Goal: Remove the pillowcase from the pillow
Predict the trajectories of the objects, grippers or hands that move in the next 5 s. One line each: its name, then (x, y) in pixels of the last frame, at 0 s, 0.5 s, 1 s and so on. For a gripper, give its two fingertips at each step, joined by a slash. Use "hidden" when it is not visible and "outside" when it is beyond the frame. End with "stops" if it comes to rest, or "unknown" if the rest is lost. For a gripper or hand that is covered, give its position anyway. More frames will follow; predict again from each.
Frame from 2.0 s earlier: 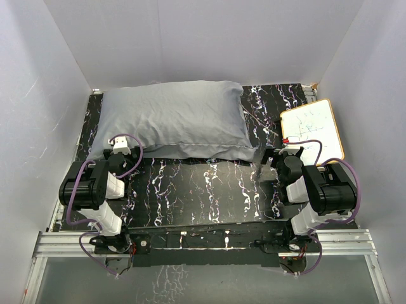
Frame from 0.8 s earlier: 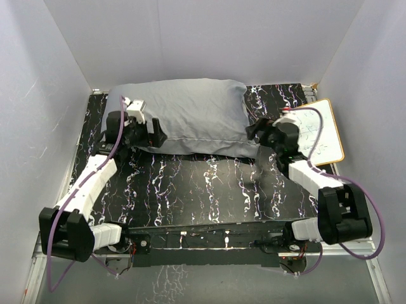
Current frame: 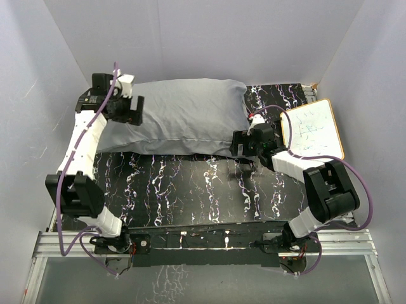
grey pillowcase: (177, 118) (176, 118) (174, 121) (168, 131) (167, 137) (182, 134) (185, 133) (182, 129) (158, 131) (155, 134) (162, 144)
robot's left gripper: (119, 117)/(141, 122) (111, 140)/(130, 141) (120, 141)/(121, 141) (108, 115)/(109, 115) (98, 90)/(98, 90) (122, 93)/(122, 93) (121, 71)/(133, 75) (178, 101)/(192, 121) (192, 109)/(203, 127) (193, 124)/(193, 125) (179, 128)/(179, 129)
robot's right gripper: (230, 149)/(248, 147) (233, 147)/(239, 146) (234, 147)/(235, 146) (236, 142)/(237, 142) (233, 109)/(234, 109) (234, 108)/(235, 108) (235, 100)/(236, 100) (220, 86)/(222, 86) (196, 91)/(198, 91) (198, 92)/(206, 94) (231, 121)/(240, 116)

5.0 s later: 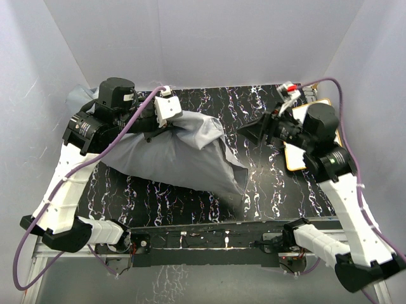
grey pillowcase: (163, 144) (164, 133) (166, 134) (172, 142) (173, 152) (170, 158) (167, 158) (166, 153) (167, 149) (162, 142) (166, 131)
white pillow: hidden hidden hidden (173, 142) (174, 152) (171, 159) (169, 159) (167, 154) (168, 149) (163, 143) (167, 132)
robot's left gripper: (175, 125)/(175, 126) (175, 111)/(175, 112) (173, 110)/(174, 111) (172, 122)/(172, 123) (169, 127)/(169, 128) (173, 119)/(174, 120) (175, 116)/(175, 117) (174, 114)/(175, 114) (171, 111)/(172, 112) (167, 106)/(168, 108) (145, 89)/(164, 122)
robot's right gripper: (237, 129)/(246, 123) (242, 145)/(246, 141) (236, 142)/(241, 138) (228, 130)/(236, 124) (210, 156)/(215, 146) (208, 169)/(216, 154) (192, 180)/(205, 161) (176, 180)/(199, 162) (183, 165)/(203, 153) (180, 154)/(182, 152) (180, 114)/(183, 113)

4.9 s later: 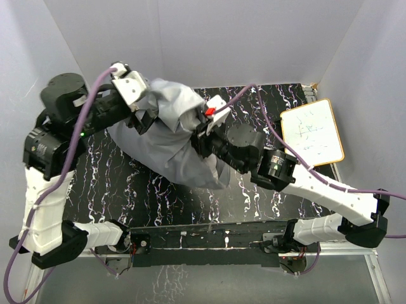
grey pillowcase: (170, 134) (151, 118) (146, 118) (150, 120) (154, 125) (160, 129) (158, 104) (149, 92) (143, 92) (156, 84) (166, 90)
white pillow: (171, 135) (153, 118) (149, 118) (153, 119) (157, 124) (165, 123) (163, 97) (153, 85) (149, 88) (162, 82) (172, 86)
robot's left gripper: (149, 83)/(166, 110) (135, 75)/(160, 105) (147, 69)/(152, 72) (139, 72)/(144, 76) (126, 71)/(127, 72) (130, 76)/(140, 82) (124, 77)/(150, 103) (145, 98)/(161, 129) (140, 134)/(148, 155) (133, 126)/(142, 141) (140, 87)/(159, 120)
robot's right gripper: (186, 133)/(189, 131) (161, 110)/(164, 108) (153, 117)/(155, 115) (160, 118)/(163, 116) (168, 126)/(171, 124) (181, 125)/(183, 123) (176, 89)/(178, 89) (157, 80)/(160, 80) (159, 82)/(162, 82) (169, 77)/(171, 77) (190, 79)/(191, 79)

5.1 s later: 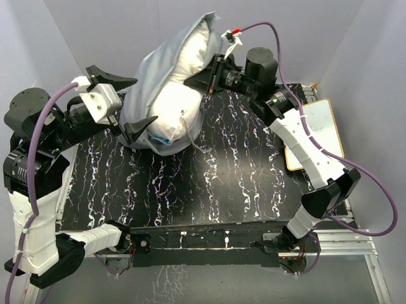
grey pillowcase: (167, 91) (145, 113) (144, 118) (149, 128) (162, 123) (158, 124) (156, 125) (154, 129) (158, 139) (162, 147) (146, 145)
white pillow: (173, 87) (152, 113) (153, 117) (159, 127) (174, 117) (169, 118) (166, 117) (164, 119) (166, 124) (167, 127) (151, 134)
robot's left gripper: (139, 80)/(159, 113) (150, 36)/(170, 52) (139, 26)/(144, 29) (140, 39)/(161, 57) (149, 38)/(169, 57) (155, 54)/(160, 58) (143, 53)/(150, 57) (121, 46)/(129, 48) (129, 83)/(140, 88) (103, 54)/(133, 76) (93, 39)/(127, 63)
robot's right gripper: (184, 82)/(186, 82) (160, 107)/(162, 106) (162, 118)/(163, 116) (173, 128)/(174, 125) (188, 104)/(189, 102) (182, 103)/(182, 101) (181, 105)/(181, 103) (182, 108)/(182, 106) (183, 110)/(184, 108) (176, 107)/(176, 105) (157, 129)/(156, 127)

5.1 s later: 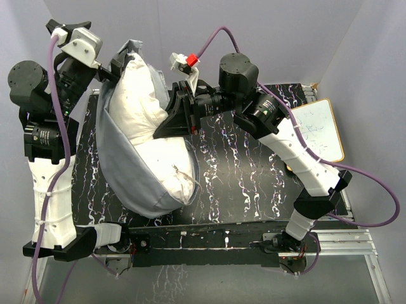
grey pillowcase: (141, 144) (137, 151) (142, 154) (160, 143) (188, 114) (180, 124) (170, 140) (174, 140) (178, 144) (176, 145) (174, 145)
white pillow: (147, 136) (143, 143) (148, 145) (165, 128) (188, 92) (178, 113) (172, 132) (173, 135) (174, 144) (174, 146) (173, 148)
robot's left gripper: (92, 23)/(128, 47) (98, 16)/(134, 44) (105, 38)/(133, 58) (80, 38)/(114, 59) (61, 28)/(104, 52) (128, 61)/(150, 89) (132, 89)/(147, 124) (138, 107)/(149, 140) (139, 116)/(148, 148) (141, 131)/(147, 161) (145, 141)/(146, 143)
robot's right gripper: (152, 136)/(151, 133) (147, 142)/(147, 139) (152, 156)/(151, 153) (178, 114)/(179, 111) (201, 45)/(202, 43) (163, 106)/(162, 104) (163, 118)/(163, 116) (157, 123)/(157, 121) (150, 135)/(150, 133) (149, 139)/(149, 137) (146, 141)/(146, 139)

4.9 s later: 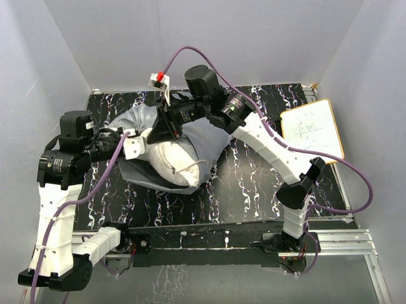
grey pillowcase: (174, 145) (173, 132) (171, 116) (168, 118) (168, 121) (167, 124) (168, 126) (169, 127) (170, 131) (169, 134) (170, 135)
white pillow: (173, 148) (172, 127) (171, 96) (170, 94) (170, 96) (170, 101) (171, 102) (172, 108) (170, 112) (170, 116) (171, 120)
robot's left gripper: (145, 141)/(145, 143) (148, 101)/(149, 104) (139, 65)/(141, 67) (140, 68)/(142, 69) (141, 72)/(143, 73) (143, 73)/(145, 74) (143, 79)/(145, 80) (147, 83)/(149, 85) (148, 90)/(150, 93) (148, 100)/(149, 102) (148, 103)/(149, 105)
robot's right gripper: (146, 142)/(146, 140) (177, 101)/(186, 87) (220, 85)/(237, 70) (204, 90)/(214, 83) (216, 99)/(220, 98) (211, 120)/(218, 119) (230, 61)/(251, 41) (175, 97)/(184, 67) (158, 117)/(173, 84) (164, 120)/(179, 83) (154, 127)/(166, 91)

